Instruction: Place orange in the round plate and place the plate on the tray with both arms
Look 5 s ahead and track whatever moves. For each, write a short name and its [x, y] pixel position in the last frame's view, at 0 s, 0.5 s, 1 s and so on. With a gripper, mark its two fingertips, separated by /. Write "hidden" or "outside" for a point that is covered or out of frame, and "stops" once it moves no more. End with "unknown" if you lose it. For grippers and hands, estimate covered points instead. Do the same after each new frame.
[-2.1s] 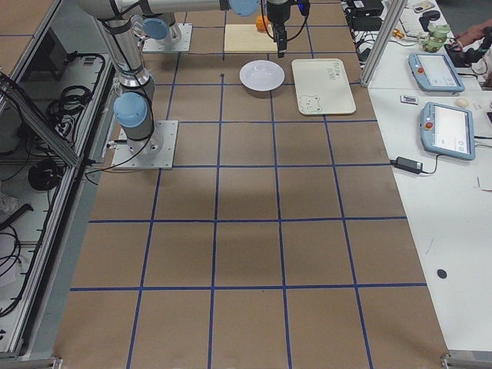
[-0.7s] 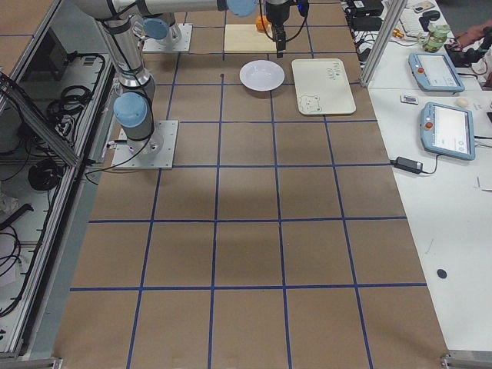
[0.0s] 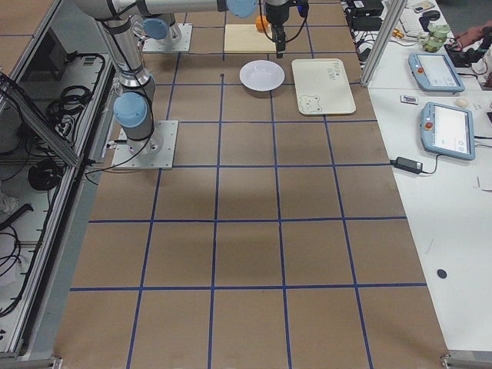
orange: [262, 24] [262, 24] [262, 24] [262, 24] [262, 24] [262, 24] [262, 24] [264, 22] [266, 27] [265, 48] [265, 63]
robot's left gripper: outside outside outside outside/[266, 2] [270, 2]/[269, 13] [266, 14]/[264, 24] [265, 16]/[262, 26] [264, 19]/[262, 27] [271, 21]/[271, 29] [269, 40]/[273, 48] [261, 62]/[268, 69]

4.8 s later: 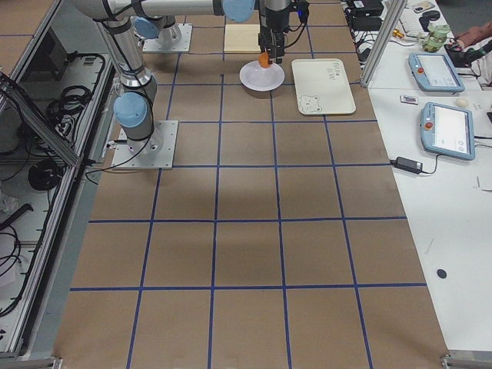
orange: [264, 60] [265, 67] [266, 74] hidden hidden [266, 74] stops
robot's left gripper: [264, 55]/[270, 62] [260, 66]/[267, 73] [270, 51]/[276, 60] [269, 15]/[273, 24] outside outside outside stops
robot's right gripper: [276, 47]/[279, 63] [276, 50]/[279, 66] [280, 57]/[282, 73] [278, 74]/[277, 91] [267, 80]/[264, 97] [262, 78]/[259, 95] [259, 80]/[256, 97] [259, 80]/[256, 96] [257, 81]/[254, 94] [256, 86]/[254, 91] [256, 87]/[256, 89]

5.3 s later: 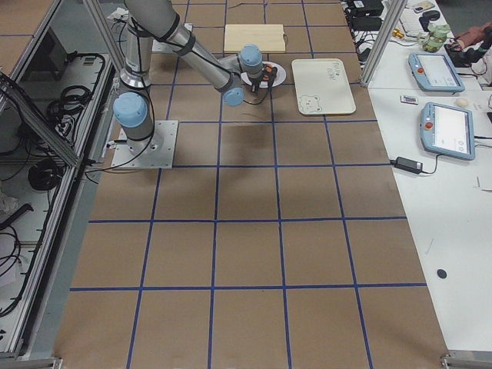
orange: [267, 70] [286, 65] [305, 61] [324, 56] hidden hidden hidden hidden [326, 72] stops
white round plate: [264, 75] [284, 72] [303, 68] [323, 65] [324, 71] [325, 76] stops
robot's right gripper: [260, 85]/[259, 87] [267, 81]/[266, 82] [288, 72]/[287, 73] [315, 75]/[314, 76] [319, 84]/[318, 85] [320, 85]/[314, 94] [317, 88]/[313, 99] [292, 61]/[290, 72] [275, 42]/[278, 57] [271, 45]/[274, 60] [270, 45]/[274, 60]

